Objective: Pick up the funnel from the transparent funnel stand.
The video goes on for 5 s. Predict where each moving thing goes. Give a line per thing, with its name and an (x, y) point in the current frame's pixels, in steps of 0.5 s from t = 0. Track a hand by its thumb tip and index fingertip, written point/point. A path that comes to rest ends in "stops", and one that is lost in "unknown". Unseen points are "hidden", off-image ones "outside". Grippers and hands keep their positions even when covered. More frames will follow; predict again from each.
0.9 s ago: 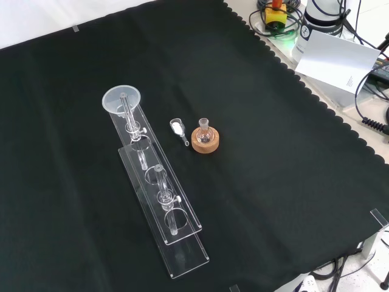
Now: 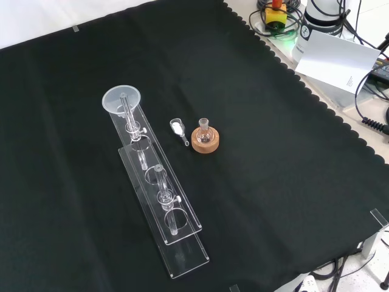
white five-fingered robot hand: outside outside outside outside outside (157, 84)/(96, 84) (167, 97)/(104, 102) (168, 99)/(104, 103) (161, 92)/(95, 90) (156, 93)/(89, 91) (154, 101)/(88, 102)

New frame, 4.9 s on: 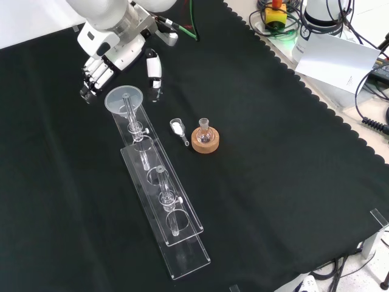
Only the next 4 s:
translucent plastic funnel: (125, 104) (125, 104) (125, 104) (125, 104) (125, 104) (125, 104) (127, 100) (125, 89) (125, 71)
white five-fingered robot hand: (154, 100)/(88, 101) (155, 103)/(89, 104) (155, 105)/(90, 107) (153, 106)/(90, 109) (151, 107)/(89, 110) (151, 107)/(92, 110) (151, 104)/(98, 107) (149, 96)/(95, 96) (148, 81)/(93, 78)

